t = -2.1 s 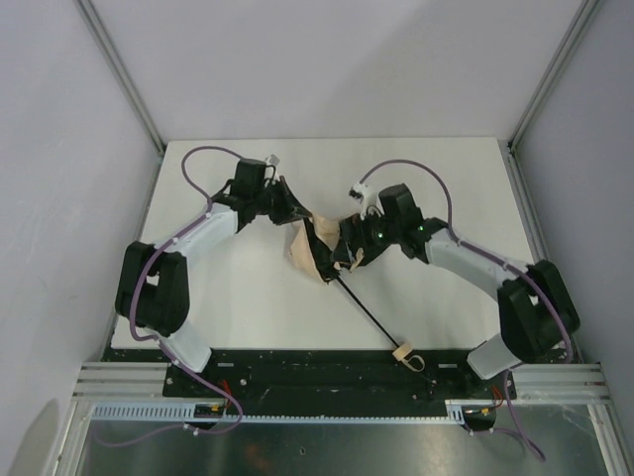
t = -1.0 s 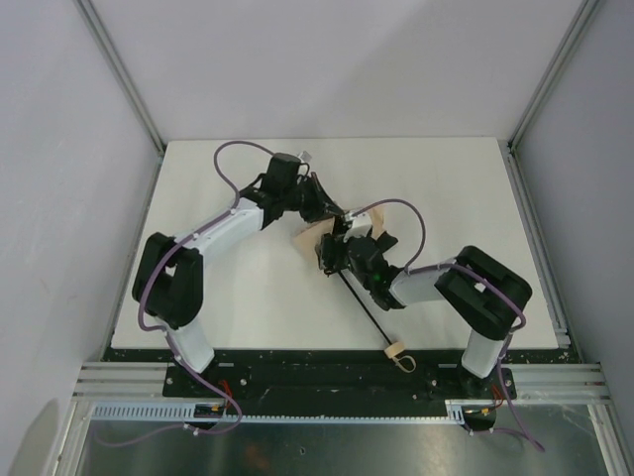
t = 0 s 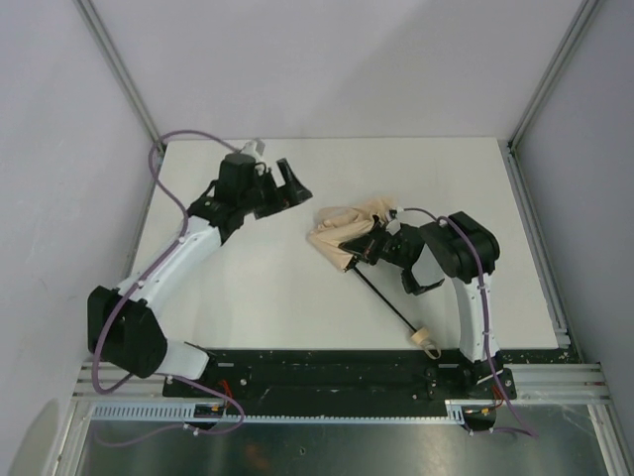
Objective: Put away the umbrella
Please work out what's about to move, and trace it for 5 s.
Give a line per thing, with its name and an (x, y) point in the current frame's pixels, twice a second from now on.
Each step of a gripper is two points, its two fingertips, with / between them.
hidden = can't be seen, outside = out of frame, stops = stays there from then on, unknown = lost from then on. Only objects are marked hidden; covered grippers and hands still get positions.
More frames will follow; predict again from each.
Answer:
beige and black folding umbrella: (361, 255) (363, 253) (363, 250) (360, 253) (351, 262) (350, 265) (347, 263) (331, 256) stops
robot's left gripper: (284, 206)/(312, 195) (313, 261)/(329, 239) (322, 250)/(330, 234) (329, 231)/(329, 230) (308, 248)/(308, 247) (304, 259)/(305, 258) (302, 254)/(302, 254) (256, 240)/(269, 214) (278, 255)/(288, 229) (290, 260)/(297, 235) (293, 246)/(295, 241)
robot's right gripper: (340, 246)/(340, 246) (341, 244)/(341, 244) (341, 242)/(341, 242) (345, 234)/(346, 236) (338, 243)/(360, 232) (311, 285)/(325, 259) (313, 259)/(314, 257) (300, 249)/(303, 247) (299, 251)/(301, 251) stops

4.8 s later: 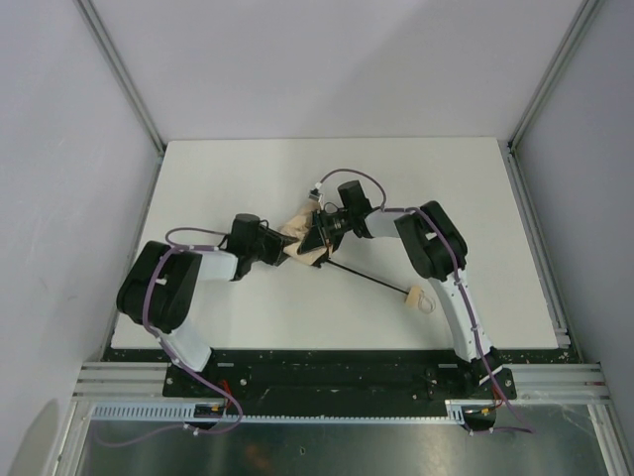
beige and black folding umbrella: (333, 253) (336, 266) (331, 265) (330, 266) (330, 265) (330, 262) (331, 259) (329, 266) (328, 272) (331, 271) (343, 265)
robot's left gripper: (291, 249)/(295, 240) (293, 251)/(296, 243) (288, 257)/(292, 249) (286, 260)/(290, 252) (265, 259)/(279, 231) (281, 265)/(293, 239) (284, 260)/(293, 240) (290, 251)/(291, 248) (288, 257)/(291, 252) (279, 260)/(283, 252) (248, 182)/(267, 165)
robot's right gripper: (300, 254)/(301, 254) (300, 256)/(315, 249) (288, 280)/(302, 255) (295, 263)/(301, 255) (292, 261)/(298, 255) (295, 260)/(298, 259) (296, 262)/(299, 261) (295, 262)/(304, 259) (291, 276)/(307, 256) (289, 268)/(294, 262) (317, 246)/(321, 246)

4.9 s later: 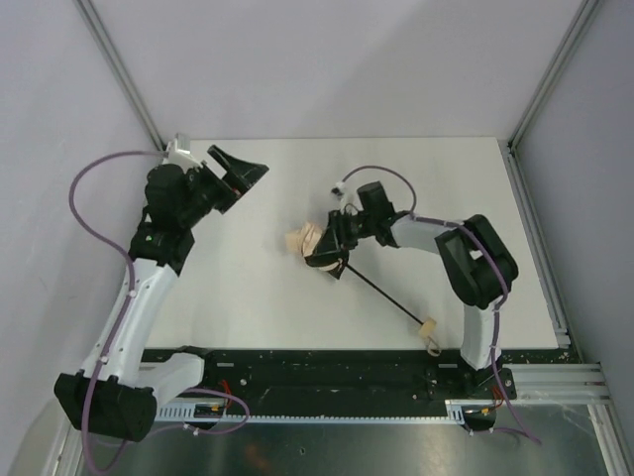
beige and black folding umbrella: (342, 269) (350, 237) (352, 249) (359, 259) (361, 226) (389, 197) (359, 233) (330, 265) (319, 267) stops
robot's left gripper: (247, 187)/(266, 168) (286, 207)/(305, 199) (301, 212)/(310, 210) (270, 208)/(270, 208) (264, 255)/(279, 245) (256, 237)/(277, 229) (253, 262)/(271, 252) (258, 284)/(270, 264) (266, 299)/(274, 269) (270, 285)/(278, 255) (277, 268)/(281, 256)
robot's right gripper: (315, 252)/(319, 251) (336, 212)/(338, 211) (335, 226)/(337, 225) (346, 238)/(349, 235) (354, 202)/(356, 199) (390, 159)/(398, 156) (334, 234)/(340, 226) (299, 270)/(303, 262) (289, 275)/(292, 267) stops

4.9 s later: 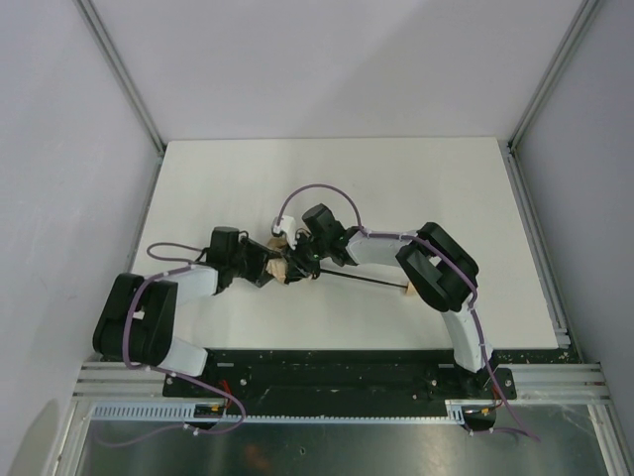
beige and black folding umbrella: (319, 268) (325, 273) (328, 274) (326, 268) (325, 274) (325, 280) (323, 284) (322, 285) (322, 285) (323, 279) (324, 271)
robot's left gripper: (275, 271)/(281, 255) (282, 258)/(283, 256) (283, 256)/(284, 255) (284, 249)/(284, 247) (271, 263)/(288, 238) (279, 265)/(289, 251) (287, 254)/(287, 253) (288, 254)/(288, 254) (287, 254)/(287, 254) (285, 253)/(286, 252) (271, 269)/(288, 245)
robot's right gripper: (287, 276)/(290, 269) (290, 273)/(296, 262) (285, 281)/(299, 255) (300, 258)/(301, 256) (292, 266)/(295, 264) (295, 270)/(297, 270) (298, 268)/(305, 266) (279, 273)/(297, 248) (283, 268)/(299, 248) (294, 258)/(298, 253) (292, 261)/(294, 256)

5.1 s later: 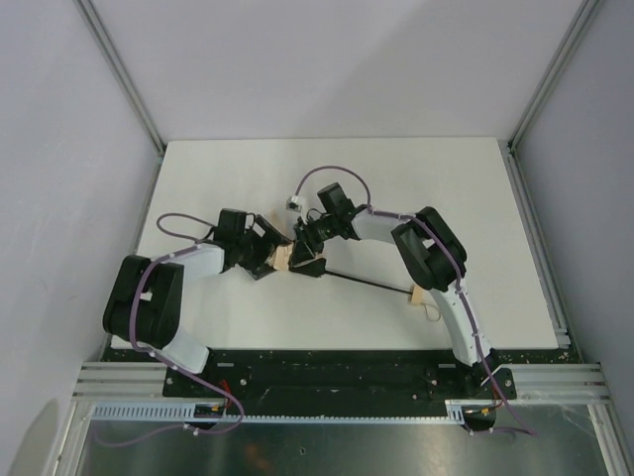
beige and black folding umbrella: (325, 269) (325, 274) (328, 278) (326, 279) (329, 272) (331, 273) (332, 278) (332, 282) (332, 282) (328, 277) (335, 267)
robot's left gripper: (276, 268)/(293, 244) (287, 260)/(288, 258) (293, 259)/(293, 259) (291, 257)/(291, 257) (281, 267)/(295, 244) (285, 274)/(299, 249) (298, 265)/(301, 259) (298, 265)/(302, 257) (297, 266)/(301, 258) (290, 264)/(296, 253) (252, 227)/(266, 210)
robot's right gripper: (290, 264)/(292, 260) (291, 262)/(293, 258) (288, 278)/(306, 255) (299, 262)/(303, 257) (298, 264)/(301, 260) (300, 267)/(301, 265) (301, 266)/(303, 265) (291, 268)/(310, 251) (294, 275)/(309, 255) (297, 265)/(302, 258) (308, 265)/(313, 261)

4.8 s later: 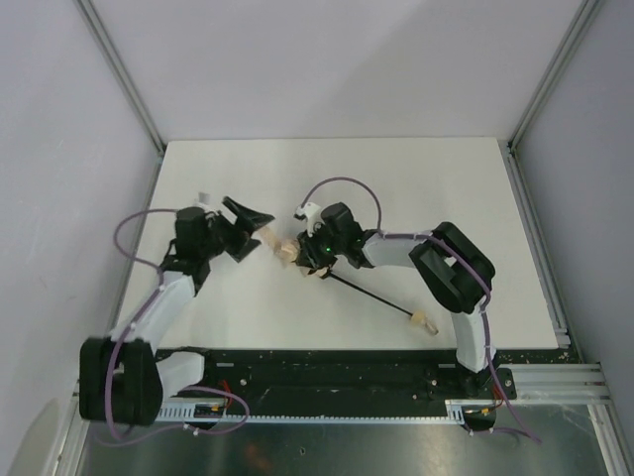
beige and black folding umbrella: (330, 271) (346, 258) (357, 251) (354, 249) (351, 247) (346, 245) (350, 240) (372, 229) (359, 253) (332, 283) (326, 284)
robot's left gripper: (260, 241)/(272, 218) (268, 219)/(286, 216) (301, 232)/(315, 239) (294, 243)/(310, 248) (315, 244)/(323, 246) (314, 248)/(314, 248) (307, 252)/(307, 252) (277, 256)/(293, 253) (267, 262)/(280, 254) (263, 300)/(274, 275) (269, 293)/(276, 264)
robot's right gripper: (299, 261)/(305, 256) (317, 246)/(320, 243) (326, 229)/(328, 228) (332, 236)/(334, 234) (323, 231)/(325, 230) (314, 213)/(317, 215) (318, 211)/(320, 214) (345, 207)/(351, 205) (322, 236)/(328, 228) (293, 285)/(296, 277) (293, 286)/(295, 280)

